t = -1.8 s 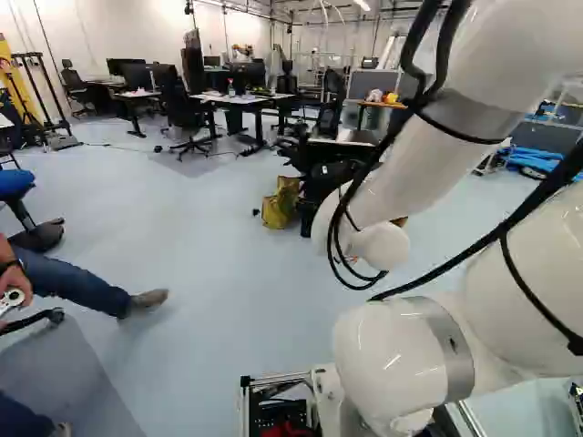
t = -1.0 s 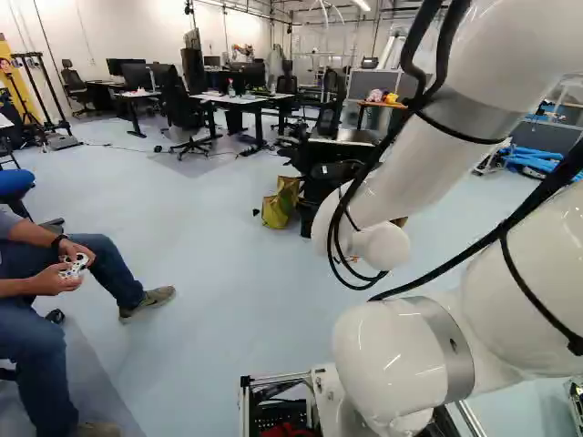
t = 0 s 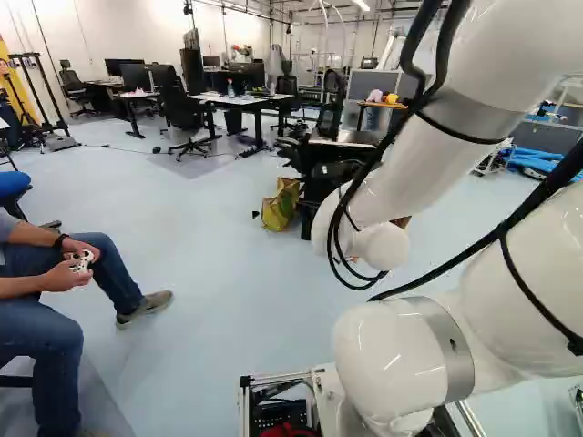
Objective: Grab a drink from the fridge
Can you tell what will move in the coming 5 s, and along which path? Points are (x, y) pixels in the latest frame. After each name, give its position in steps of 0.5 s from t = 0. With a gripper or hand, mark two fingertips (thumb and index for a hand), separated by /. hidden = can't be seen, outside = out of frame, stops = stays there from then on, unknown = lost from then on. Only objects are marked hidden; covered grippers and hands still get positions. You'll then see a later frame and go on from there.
black mini fridge door: (332, 193) (334, 195) (337, 197) (339, 200) (332, 202) (321, 206) (310, 210) (314, 214) (319, 218) (323, 222) (328, 226)
white game controller: (81, 262) (72, 271) (67, 281) (62, 292) (32, 325) (0, 370) hidden hidden hidden hidden hidden
hand on the left: (78, 261)/(92, 271) (67, 272)/(82, 283) (62, 282)/(78, 292) (57, 294)/(74, 303) (27, 327)/(47, 336) (0, 373)/(7, 387) outside outside outside outside outside
hand on the right: (81, 255)/(95, 260) (71, 264)/(86, 269) (66, 273)/(81, 278) (61, 284)/(77, 288) (31, 315)/(48, 320) (0, 358)/(9, 367) outside outside outside outside outside

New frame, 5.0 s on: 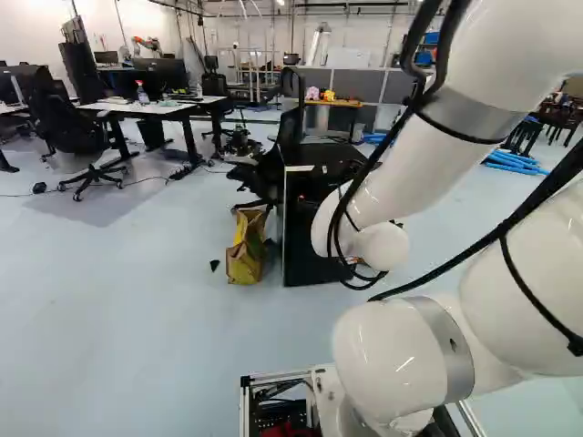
black mini fridge door: (328, 226) (331, 230) (332, 236) stops
robot's right gripper: (301, 199)/(341, 197) (301, 199)/(341, 197) (301, 199)/(341, 197) (301, 199)/(341, 197) (302, 199)/(342, 197) (303, 197)/(343, 199) (294, 196)/(334, 198) (294, 192)/(334, 196) (284, 190)/(324, 194) (276, 194)/(316, 198) (271, 199)/(310, 204)

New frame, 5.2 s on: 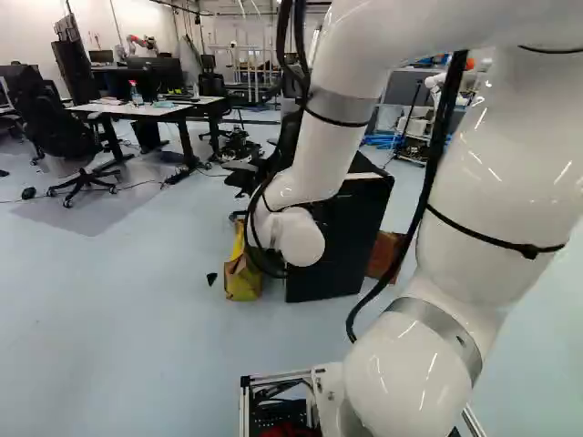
robot's right gripper: (269, 198)/(308, 203) (267, 197)/(304, 202) (268, 196)/(303, 204) (272, 194)/(304, 204) (280, 190)/(309, 204) (286, 188)/(314, 203) (290, 188)/(318, 203) (291, 191)/(320, 206) (291, 195)/(321, 209) (289, 195)/(319, 209) (285, 194)/(315, 207)

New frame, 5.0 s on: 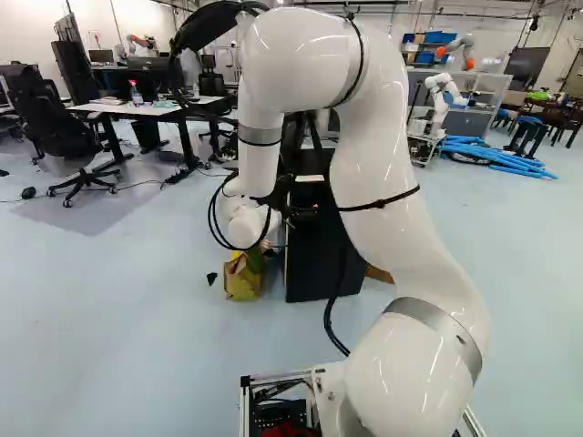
black mini fridge door: (332, 239) (332, 239) (332, 239) (333, 242) (334, 246) (336, 250) (340, 256) (344, 260) (355, 264) (369, 269) (383, 274)
robot's right gripper: (285, 194)/(315, 207) (285, 191)/(314, 205) (288, 190)/(317, 204) (293, 189)/(322, 204) (296, 192)/(325, 207) (299, 200)/(331, 214) (308, 207)/(344, 220) (315, 206)/(351, 221) (330, 213)/(368, 229) (351, 225)/(393, 244) (378, 236)/(424, 260)

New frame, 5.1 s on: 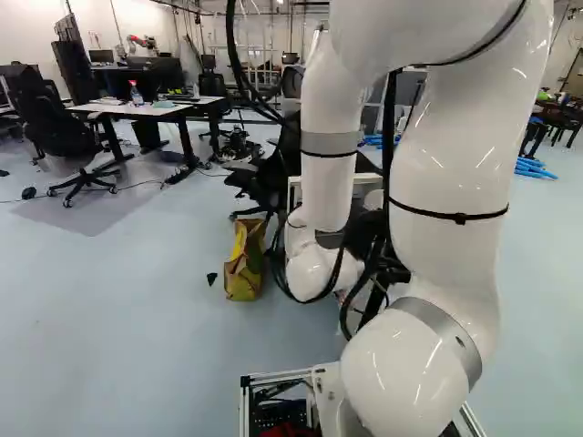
black mini fridge door: (386, 275) (406, 275) (423, 275) (432, 272) (436, 271) stops
robot's right gripper: (385, 237)/(430, 264) (414, 242)/(455, 278) (434, 238)/(465, 278) (451, 236)/(474, 276) (466, 233)/(482, 271) (468, 224)/(486, 261) (451, 225)/(477, 260) (425, 226)/(459, 257) (397, 225)/(436, 249) (365, 224)/(406, 241) (342, 228)/(381, 237)

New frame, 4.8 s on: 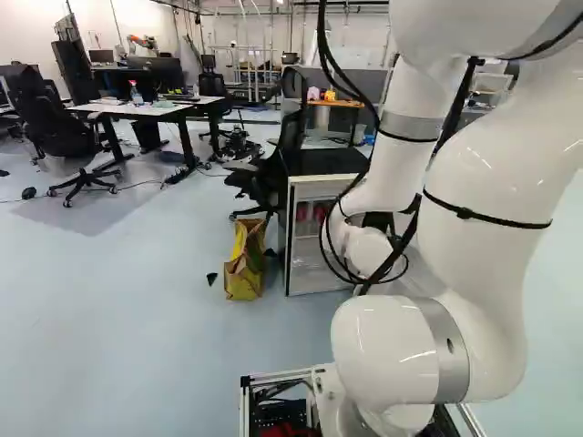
robot's right gripper: (350, 226)/(390, 238) (330, 230)/(367, 235) (316, 231)/(350, 232) (307, 232)/(339, 230) (304, 234)/(334, 232) (303, 238)/(333, 237) (308, 238)/(337, 237) (313, 240)/(341, 240) (316, 235)/(343, 236) (318, 231)/(345, 232) (318, 228)/(345, 230)

